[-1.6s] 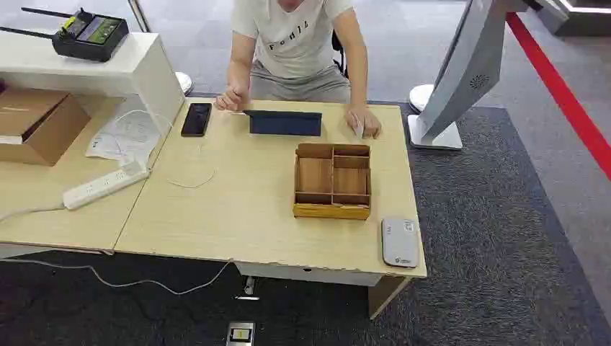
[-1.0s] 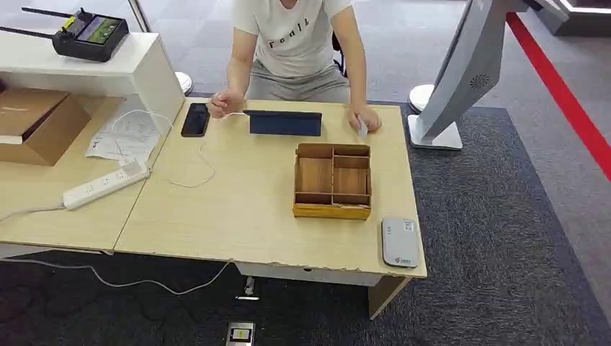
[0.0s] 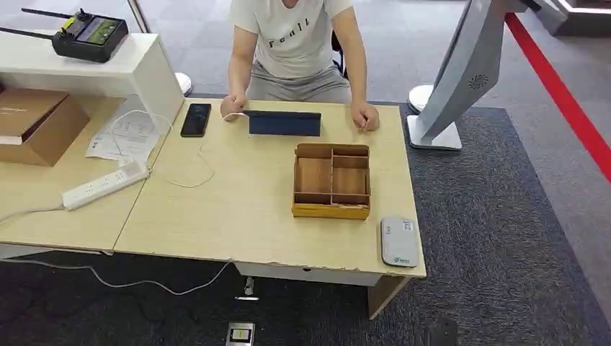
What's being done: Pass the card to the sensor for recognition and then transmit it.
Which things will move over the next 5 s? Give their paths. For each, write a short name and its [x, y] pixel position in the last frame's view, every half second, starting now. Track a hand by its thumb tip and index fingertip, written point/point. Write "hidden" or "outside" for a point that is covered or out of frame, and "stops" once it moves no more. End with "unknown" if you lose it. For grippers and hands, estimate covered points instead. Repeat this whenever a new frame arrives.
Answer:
white ID card: [364, 125] [365, 125] [366, 124] [398, 105] [432, 84] [423, 95] [437, 112] [434, 136] [432, 143] [438, 137] [447, 137]
robot hand: [418, 344]/[439, 320] [467, 328]/[499, 302] [518, 302]/[562, 273] outside outside [477, 144]/[513, 76] [450, 149]/[468, 85] [437, 156]/[449, 91] [433, 152]/[440, 101] [438, 141]/[445, 106] [443, 142]/[454, 104]
human hand on the right: [361, 125]/[368, 126] [362, 124]/[369, 125] [363, 123]/[371, 122] [393, 103]/[401, 104] [426, 82]/[432, 89] [428, 92]/[422, 98] [441, 103]/[431, 109] [442, 125]/[430, 130] [441, 133]/[430, 138] [438, 131]/[430, 141] [408, 117]/[403, 130]

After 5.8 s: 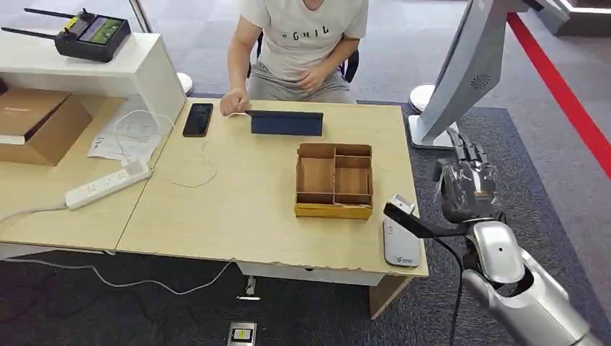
robot hand: [437, 163]/[449, 131] [424, 171]/[432, 140] [417, 175]/[425, 144] [418, 186]/[425, 157] [421, 198]/[427, 172] [410, 202]/[415, 175] [404, 208]/[409, 182] [403, 219]/[410, 194] [410, 225]/[417, 201] [411, 205]/[419, 180] [392, 160]/[397, 130]
human hand on the right: [304, 71]/[299, 82] [304, 68]/[299, 80] [304, 68]/[300, 79] [305, 69]/[300, 80] [305, 70]/[300, 81] [305, 70]/[299, 82] [305, 70]/[299, 82] [305, 70]/[299, 83] [305, 71]/[300, 83] [310, 75]/[308, 87] [324, 87]/[329, 98]

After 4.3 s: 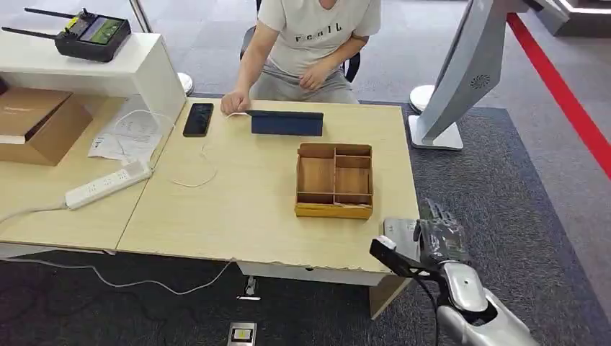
robot hand: [418, 224]/[428, 200] [399, 178]/[406, 150] [381, 132]/[384, 100] [365, 98]/[368, 64] [358, 93]/[361, 61] [349, 112]/[354, 70] [355, 123]/[372, 75] [389, 136]/[420, 89] [458, 202]/[502, 125] [488, 255]/[530, 159] [432, 245]/[467, 166]
human hand on the right: [305, 71]/[300, 83] [318, 82]/[320, 93] [332, 94]/[341, 104] [348, 108]/[360, 111] [355, 115]/[367, 112] [351, 93]/[363, 93] [344, 92]/[356, 98] [338, 111]/[350, 124] [345, 118]/[357, 132] [351, 123]/[363, 138] [352, 123]/[364, 137]

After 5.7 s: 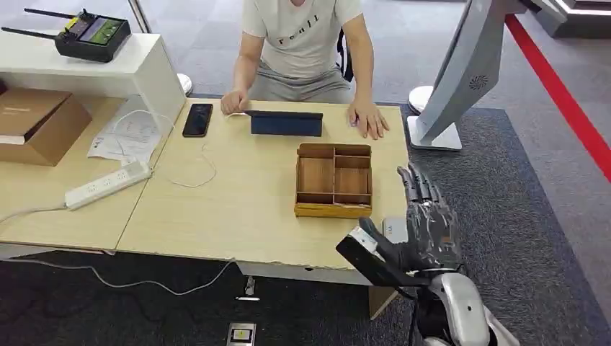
robot hand: [364, 221]/[400, 169] [361, 220]/[394, 161] [359, 220]/[380, 159] [347, 227]/[356, 165] [330, 231]/[332, 172] [323, 232]/[323, 177] [325, 238]/[323, 186] [331, 239]/[328, 191] [346, 224]/[341, 177] [349, 220]/[342, 173] [345, 220]/[337, 175]
human hand on the left: [242, 106]/[235, 113] [242, 106]/[235, 113] [242, 106]/[235, 113] [242, 106]/[235, 112] [246, 101]/[239, 107] [278, 95]/[272, 101] [287, 101]/[280, 107] outside outside outside outside
human hand on the right: [352, 122]/[365, 137] [336, 75]/[342, 74] [303, 28]/[303, 21] [282, 9]/[276, 2] [282, 6]/[276, 1] [289, 2]/[284, 0] [274, 48]/[271, 56] [267, 42]/[262, 51] [268, 15]/[258, 21] [267, 30]/[257, 37] [266, 51]/[260, 59]

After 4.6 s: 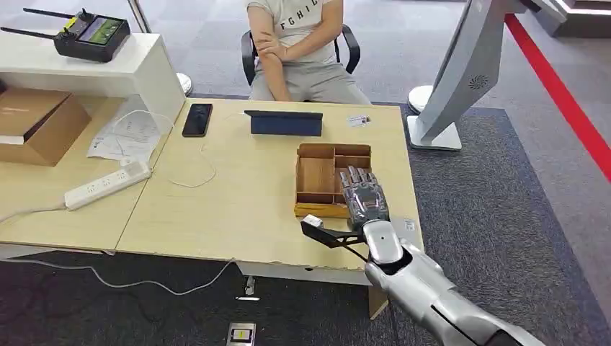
robot hand: [348, 220]/[342, 173] [345, 220]/[336, 175] [347, 217]/[337, 176] [347, 213]/[337, 174] [347, 210]/[336, 173] [347, 209]/[338, 173] [349, 207]/[342, 173] [347, 201]/[347, 165] [344, 198]/[344, 166] stops
human hand on the right: [266, 35]/[257, 43] [266, 54]/[261, 63] [274, 72]/[268, 82] stops

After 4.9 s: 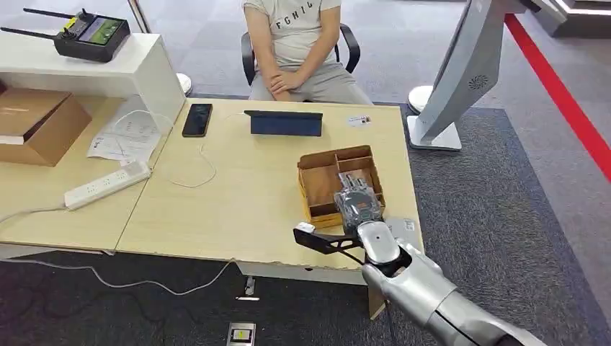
tan card: hidden hidden hidden hidden hidden hidden hidden [339, 81] [343, 93] [348, 104] [351, 113]
robot hand: [342, 199]/[341, 174] [349, 183]/[352, 156] [358, 164]/[361, 135] [364, 152]/[366, 121] [345, 138]/[347, 108] [328, 132]/[330, 101] [329, 133]/[331, 103] [334, 166]/[336, 110] outside outside outside
human hand on the right: [275, 75]/[269, 86] [275, 75]/[269, 86] [299, 62]/[298, 72] [337, 61]/[344, 69] [349, 98]/[363, 110] [340, 108]/[352, 119] [335, 103]/[346, 113] [347, 73]/[345, 87] [347, 87]/[350, 99] [347, 101]/[355, 110] [347, 112]/[359, 119]

